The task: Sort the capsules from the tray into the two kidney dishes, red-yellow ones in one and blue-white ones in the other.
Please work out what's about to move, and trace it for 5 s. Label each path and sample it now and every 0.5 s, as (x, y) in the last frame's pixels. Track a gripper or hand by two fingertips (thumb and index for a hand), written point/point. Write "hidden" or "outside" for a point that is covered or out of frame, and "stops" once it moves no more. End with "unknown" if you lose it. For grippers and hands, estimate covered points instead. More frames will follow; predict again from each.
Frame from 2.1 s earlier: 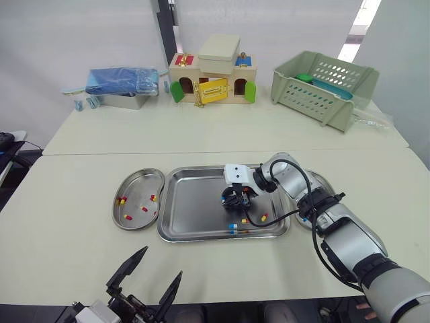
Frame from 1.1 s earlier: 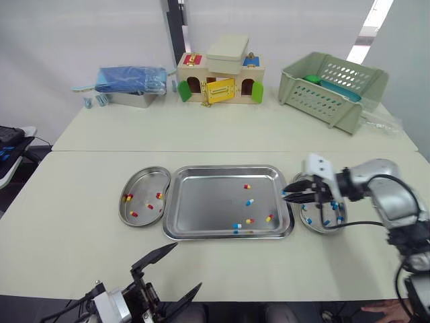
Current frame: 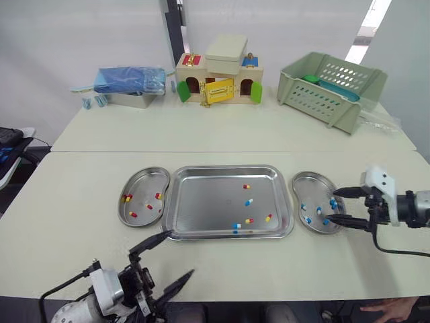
blue-white capsule: (236, 226) (236, 226) (236, 226) (234, 226) (236, 226) (236, 226) (236, 226) (234, 221) (267, 214) (300, 207) (315, 208)
left gripper: (173, 230)/(194, 269) (103, 233)/(133, 259) (104, 225)/(134, 250) (144, 231)/(169, 264) (160, 241)/(187, 274) (164, 243)/(191, 275) (165, 245)/(193, 277) (165, 246)/(193, 278) (177, 243)/(201, 279) (189, 241)/(208, 281) (193, 242)/(210, 283)
right gripper: (333, 192)/(325, 217) (370, 192)/(359, 211) (372, 195)/(362, 214) (313, 178)/(314, 205) (239, 199)/(243, 228) (232, 208)/(236, 227) (233, 217)/(234, 232) (232, 217)/(233, 223) (266, 211)/(266, 217) (299, 206)/(299, 211) (316, 202)/(313, 214)
human hand: (360, 308)/(371, 322) (359, 306)/(370, 321) (359, 305)/(371, 320) (357, 299)/(369, 318) (360, 303)/(371, 320) (362, 308)/(373, 322) (362, 310)/(373, 322) (363, 312)/(374, 322) (367, 312)/(371, 322) (370, 313)/(368, 321) (377, 314)/(370, 322)

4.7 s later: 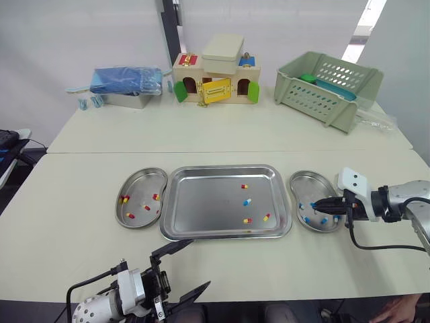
blue-white capsule: (313, 205) (315, 210) (310, 213) (309, 215) (308, 217) stops
blue-white capsule: (314, 205) (315, 211) (310, 213) (309, 215) (308, 217) stops
left gripper: (193, 240)/(210, 281) (193, 243)/(210, 285) (177, 235)/(198, 271) (108, 224)/(136, 250) (38, 213)/(73, 228) (92, 203)/(118, 224) (146, 193)/(163, 220) (212, 190)/(218, 220) (234, 196)/(236, 223) (244, 204)/(245, 228) (248, 209)/(248, 228)
right gripper: (312, 203)/(312, 208) (318, 201)/(314, 218) (335, 188)/(327, 209) (353, 192)/(344, 212) (372, 196)/(360, 215) (349, 213)/(340, 238) (326, 230)/(320, 261) (307, 233)/(295, 266) (304, 235)/(289, 268) (305, 238)/(289, 270) (305, 240)/(288, 272)
human hand: (372, 314)/(367, 321) (380, 315)/(372, 322) (376, 314)/(367, 321) (368, 310)/(367, 320) (360, 306)/(368, 320) (362, 307)/(369, 321) (363, 308)/(371, 321) outside outside outside outside

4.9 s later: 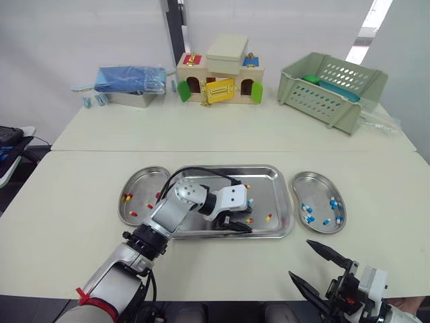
red-yellow capsule: (249, 221) (226, 212) (204, 202) (181, 193) (152, 195) (141, 198) (139, 202) stops
left gripper: (253, 210)/(253, 231) (229, 204)/(229, 219) (206, 198)/(206, 207) (182, 192)/(182, 194) (153, 194)/(154, 196) (136, 191)/(146, 200) (122, 187)/(145, 203) (56, 203)/(85, 217) (34, 213)/(66, 228) (70, 219)/(101, 239) (115, 231)/(144, 256)
right gripper: (306, 240)/(288, 271) (301, 240)/(286, 273) (296, 239)/(283, 275) (290, 239)/(281, 277) (286, 233)/(278, 270) (285, 231)/(277, 267) (295, 227)/(286, 261) (348, 205)/(335, 228) (374, 197)/(358, 214) (346, 194)/(335, 212) (299, 192)/(295, 210)

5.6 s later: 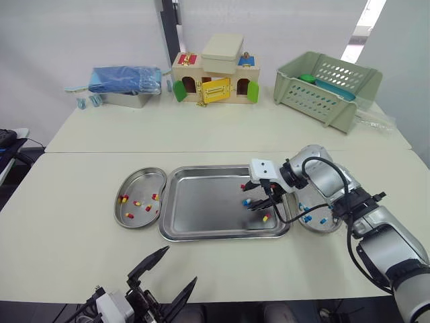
blue-white capsule: (246, 202) (254, 201) (262, 200) (278, 202) (305, 208) (319, 212) (316, 213) (313, 217) stops
left gripper: (169, 246)/(197, 277) (173, 248)/(201, 281) (178, 251)/(205, 285) (184, 252)/(210, 289) (195, 250)/(217, 292) (196, 248)/(217, 290) (183, 244)/(207, 282) (55, 221)/(85, 240) (43, 218)/(75, 236) (125, 171)/(146, 197) (209, 161)/(218, 188)
right gripper: (243, 190)/(247, 208) (252, 192)/(255, 205) (261, 195)/(262, 203) (279, 198)/(278, 204) (308, 202)/(307, 211) (330, 200)/(327, 215) (339, 190)/(334, 215) (366, 205)/(359, 227) (368, 205)/(360, 227) (332, 236)/(325, 267) (311, 238)/(299, 270)

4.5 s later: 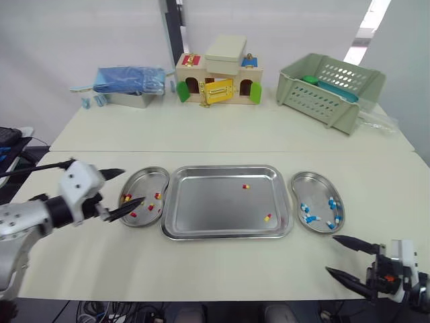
red-yellow capsule: (246, 186) (245, 186) (245, 186) (246, 186) (245, 185) (238, 186) (175, 177) (143, 194) (138, 213) (134, 214) (134, 214)
left gripper: (125, 171)/(146, 197) (209, 161)/(218, 188) (241, 168)/(246, 192) (247, 178)/(251, 196) (245, 183)/(245, 187) (238, 184)/(239, 188) (175, 175)/(175, 179) (140, 179)/(149, 187) (132, 178)/(154, 194) (65, 201)/(95, 213) (26, 225)/(62, 234)
right gripper: (332, 236)/(325, 267) (311, 238)/(299, 270) (308, 236)/(291, 264) (309, 238)/(291, 265) (311, 240)/(293, 267) (308, 240)/(290, 269) (295, 241)/(286, 277) (291, 241)/(285, 278) (292, 241)/(287, 277) (338, 219)/(327, 246) (360, 204)/(348, 226)

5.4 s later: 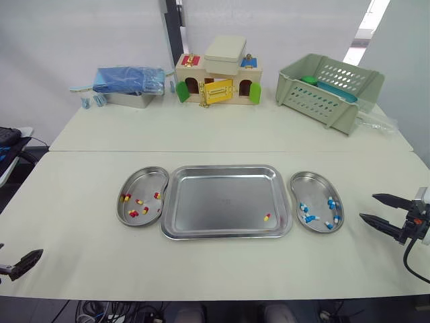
red-yellow capsule: (267, 217) (266, 217) (266, 217) (267, 217) (267, 217) (267, 217) (267, 216) (266, 213) (227, 191) (173, 184) (142, 188)
left gripper: (4, 244)/(44, 250) (97, 220)/(124, 235) (189, 195)/(204, 220) (241, 194)/(251, 221) (258, 202)/(267, 224) (265, 206)/(272, 223) (266, 208)/(271, 220) (266, 209)/(268, 215) (228, 189)/(228, 192) (174, 182)/(175, 185) (143, 187)/(144, 190)
right gripper: (372, 195)/(359, 214) (350, 214)/(336, 236) (327, 232)/(314, 258) (309, 238)/(293, 267) (301, 237)/(283, 266) (299, 238)/(281, 266) (300, 239)/(281, 267) (301, 240)/(282, 268) (296, 247)/(285, 282) (292, 246)/(286, 284) (292, 239)/(288, 276)

